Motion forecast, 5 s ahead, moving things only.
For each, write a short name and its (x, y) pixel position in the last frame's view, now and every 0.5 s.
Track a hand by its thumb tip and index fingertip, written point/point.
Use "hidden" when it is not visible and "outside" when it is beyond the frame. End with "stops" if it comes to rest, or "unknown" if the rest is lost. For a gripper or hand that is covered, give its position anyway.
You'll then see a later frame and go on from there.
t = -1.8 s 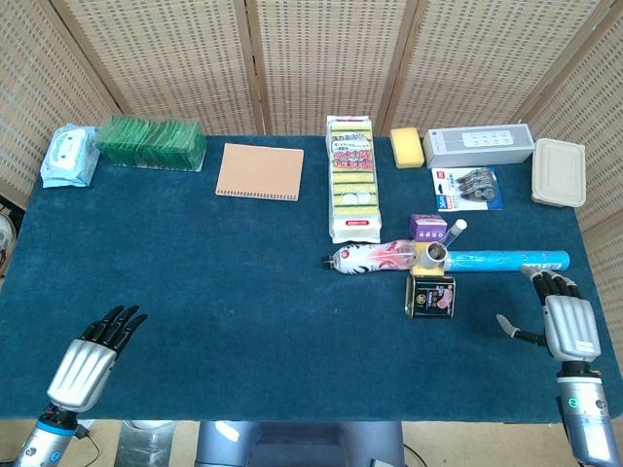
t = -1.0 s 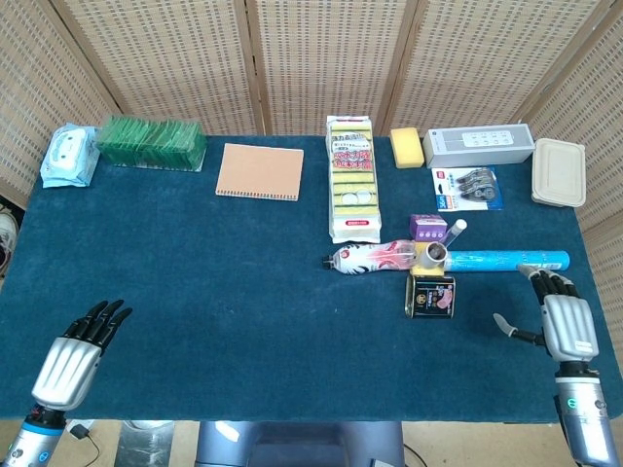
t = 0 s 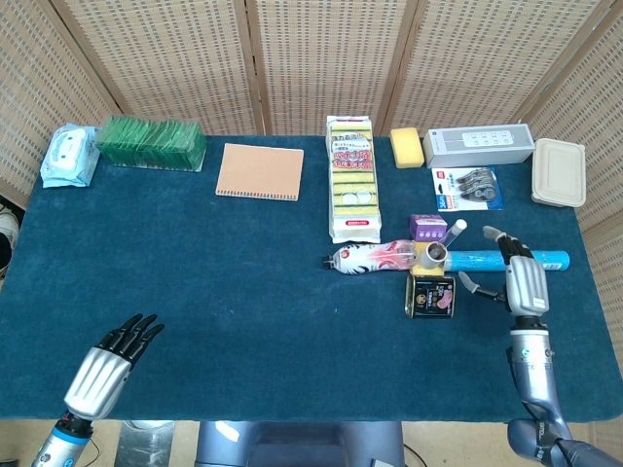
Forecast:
left robot hand: (133, 354)/(165, 325) (137, 365)/(169, 337) (140, 370)/(173, 342) (143, 373)/(176, 346) (144, 375)/(178, 348) (145, 376)/(179, 348) (144, 375)/(178, 348) (143, 375)/(177, 347) (141, 373)/(175, 346) (139, 371)/(172, 343) (138, 370)/(170, 341)
right robot hand: (459, 272)/(484, 229) (445, 264)/(467, 223) (438, 261)/(457, 225) (433, 259)/(450, 227) (434, 257)/(447, 232) (435, 257)/(444, 238) (435, 255)/(443, 240) (434, 255)/(442, 241) (436, 253)/(445, 241) (438, 250)/(447, 240) (440, 247)/(450, 237)

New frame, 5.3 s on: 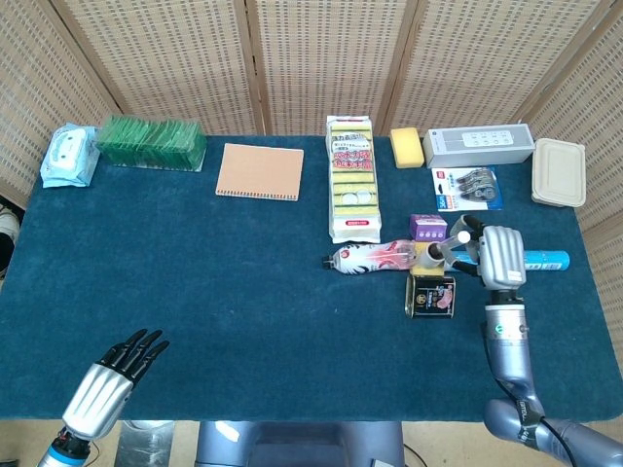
clear test tube with white cap: (449, 245) (456, 241) (467, 244) (470, 246) (469, 272) (466, 296) (473, 292) (481, 284) (468, 300) (468, 293) (465, 290)
right robot hand: (442, 245)/(452, 234) (449, 239)/(459, 231) (457, 228)/(468, 233) (458, 234)/(469, 237) (454, 262)/(466, 265) (454, 289)/(464, 290) (463, 285)/(473, 287) (472, 276)/(480, 279) (461, 291)/(470, 294) (461, 285)/(472, 289) (455, 279)/(464, 284)

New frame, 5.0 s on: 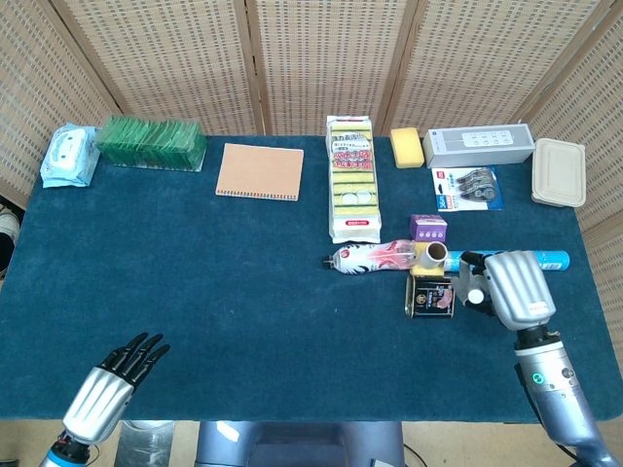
clear test tube with white cap: (465, 290) (451, 274) (441, 256) (440, 249) (439, 244) (438, 246) (435, 250) stops
right robot hand: (455, 279)/(464, 284) (437, 268)/(446, 269) (427, 251)/(438, 251) (427, 242)/(437, 241) (429, 236)/(439, 234) (429, 238)/(437, 236) (427, 244)/(434, 241) (424, 246)/(432, 244) (422, 244)/(428, 242) (421, 245)/(427, 239) (421, 246)/(422, 232)

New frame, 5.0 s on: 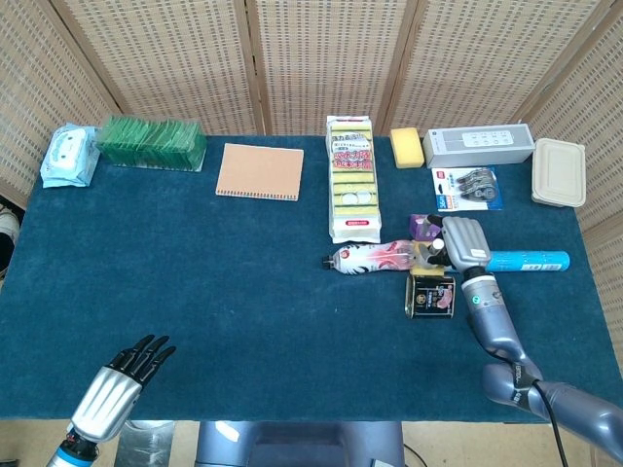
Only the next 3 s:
right robot hand: (421, 246)/(422, 232) (423, 251)/(421, 229) (424, 253)/(423, 226) (429, 257)/(428, 222) (428, 260)/(425, 221) (439, 255)/(436, 214) (467, 259)/(465, 217)

